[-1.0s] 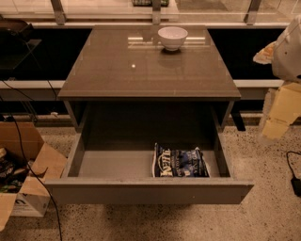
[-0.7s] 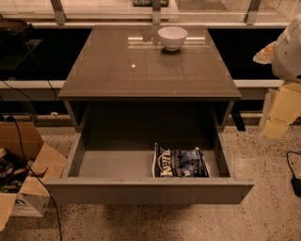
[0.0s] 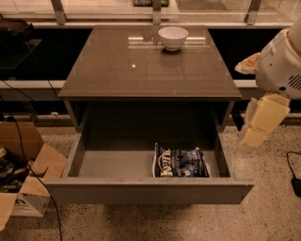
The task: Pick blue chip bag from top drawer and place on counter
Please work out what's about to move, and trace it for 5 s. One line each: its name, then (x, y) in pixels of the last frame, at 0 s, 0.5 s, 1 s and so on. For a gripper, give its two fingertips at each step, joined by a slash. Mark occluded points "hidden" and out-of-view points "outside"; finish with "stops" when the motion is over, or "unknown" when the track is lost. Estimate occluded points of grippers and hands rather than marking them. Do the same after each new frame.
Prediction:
robot gripper: (244, 152)/(236, 69) (214, 143)/(210, 77) (194, 137)/(192, 87) (193, 140)/(191, 91) (190, 141)/(190, 92) (191, 140)/(189, 90) (194, 137)/(189, 83) (197, 139)/(190, 84) (201, 153)/(197, 102) (198, 159)/(195, 114) (195, 164)/(193, 122)

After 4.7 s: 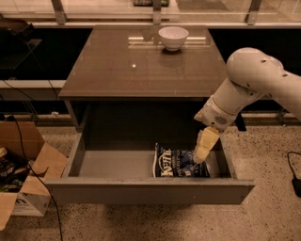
blue chip bag: (181, 165) (181, 165) (181, 165) (181, 165) (181, 164) (181, 159) (179, 146) (177, 132) (172, 113) (166, 90) (160, 80)
robot gripper: (197, 161)/(194, 118) (194, 166)/(192, 124) (193, 168)/(192, 134) (194, 169)/(194, 146) (194, 166)/(195, 151) (193, 157)/(195, 147) (192, 142)/(194, 133) (190, 128)/(192, 119) (186, 107)/(188, 97) (180, 83)/(182, 72) (173, 73)/(175, 63)

